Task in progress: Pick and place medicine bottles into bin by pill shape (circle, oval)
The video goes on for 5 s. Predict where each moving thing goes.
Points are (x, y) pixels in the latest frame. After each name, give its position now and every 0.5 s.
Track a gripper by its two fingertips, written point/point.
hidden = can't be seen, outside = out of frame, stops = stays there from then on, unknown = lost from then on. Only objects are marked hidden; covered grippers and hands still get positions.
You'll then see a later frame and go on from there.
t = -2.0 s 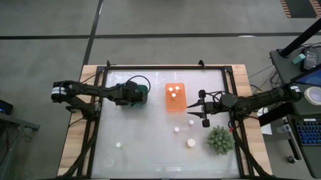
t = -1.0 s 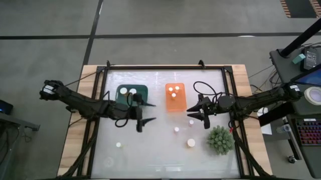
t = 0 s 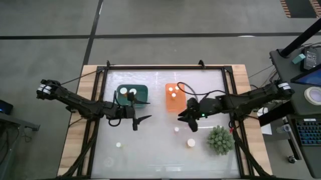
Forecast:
robot's right gripper: (178, 119)/(178, 116) (183, 125)/(185, 123) (181, 131)/(183, 129) (175, 131)/(181, 126) (174, 132)/(179, 128) (174, 131)/(177, 128) (175, 130)/(177, 128) (172, 113)/(174, 110) (177, 100)/(178, 97) (178, 98)/(179, 96) (178, 98)/(179, 95)

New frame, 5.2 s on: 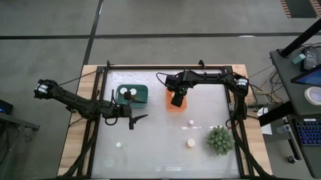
robot's left gripper: (147, 103)/(148, 114) (147, 103)/(148, 114) (147, 103)/(148, 114) (147, 103)/(148, 114) (147, 103)/(148, 114) (147, 103)/(148, 114) (147, 103)/(148, 114) (147, 103)/(148, 114) (147, 103)/(148, 114) (150, 114)/(151, 123) (137, 131)/(141, 138)
robot's right gripper: (178, 98)/(179, 95) (177, 97)/(179, 94) (177, 93)/(178, 90) (176, 85)/(176, 85) (176, 87)/(176, 87) (176, 88)/(176, 88) (175, 87)/(175, 87) (176, 94)/(176, 94) (173, 118)/(173, 118) (175, 124)/(175, 124) (181, 121)/(181, 121)

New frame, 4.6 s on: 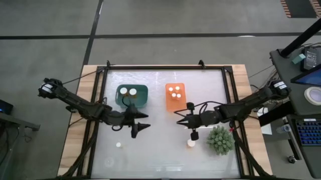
white-capped bottle of yellow pills: (120, 145) (120, 145) hidden hidden hidden hidden hidden hidden (167, 112) (173, 106) (178, 109)
robot's left gripper: (148, 117)/(150, 125) (131, 136)/(136, 143) (114, 141)/(121, 148) (115, 141)/(122, 147) (117, 143)/(122, 148) (119, 145)/(121, 148) (139, 142)/(141, 145) (156, 125)/(158, 128) (164, 108)/(166, 111) (171, 103)/(173, 107) (174, 107)/(174, 110)
robot's right gripper: (176, 123)/(176, 123) (182, 120)/(182, 120) (182, 121)/(182, 121) (182, 120)/(182, 120) (182, 120)/(182, 120) (182, 121)/(182, 121) (188, 121)/(188, 121) (194, 118)/(194, 118) (195, 117)/(195, 117) (193, 112)/(193, 112) (186, 116)/(187, 109)

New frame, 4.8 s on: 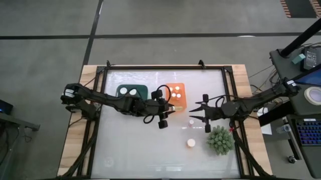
white-capped bottle of yellow pills: (177, 109) (178, 111) (179, 112) (179, 112) (179, 112) (180, 112) (182, 111) (184, 109) (184, 108) (178, 110) (173, 113)
robot's left gripper: (174, 106)/(175, 110) (175, 108)/(175, 112) (176, 110)/(177, 114) (176, 110)/(177, 113) (176, 110)/(176, 114) (174, 105)/(176, 115) (177, 103)/(178, 109) (182, 105)/(182, 106) (176, 101)/(177, 102) (168, 112)/(168, 113) (164, 119)/(164, 121)
robot's right gripper: (190, 116)/(190, 112) (183, 115)/(184, 107) (182, 115)/(183, 108) (180, 115)/(181, 110) (180, 115)/(180, 111) (180, 114)/(180, 111) (180, 113)/(180, 109) (182, 112)/(182, 109) (187, 110)/(187, 106) (182, 115)/(182, 112) (171, 118)/(170, 114)

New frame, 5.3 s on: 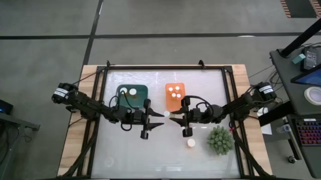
robot's left gripper: (164, 117)/(164, 123) (166, 111)/(167, 118) (167, 109)/(168, 117) (171, 110)/(171, 117) (171, 112)/(171, 115) (168, 112)/(169, 116) (167, 115)/(167, 117) stops
robot's right gripper: (170, 117)/(170, 113) (170, 115)/(170, 112) (170, 115)/(170, 112) (170, 115)/(170, 112) (169, 115)/(169, 111) (171, 117)/(171, 109) (172, 118)/(173, 110) (167, 121)/(167, 113) (164, 118)/(165, 110) stops

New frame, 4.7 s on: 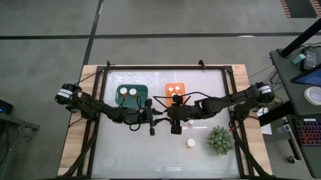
white-capped bottle of yellow pills: (165, 116) hidden hidden hidden (174, 99) (173, 101) stops
robot's left gripper: (167, 115)/(167, 118) (166, 113)/(167, 119) (157, 107)/(157, 115) (149, 104)/(150, 112) stops
robot's right gripper: (163, 118)/(164, 112) (163, 117)/(164, 113) (165, 111)/(166, 107) (168, 101)/(169, 98) (171, 99)/(173, 97) (170, 101)/(172, 98) (169, 102)/(172, 100) (169, 102)/(172, 98) (174, 108)/(176, 103) (185, 125)/(186, 121) (193, 126)/(195, 123)

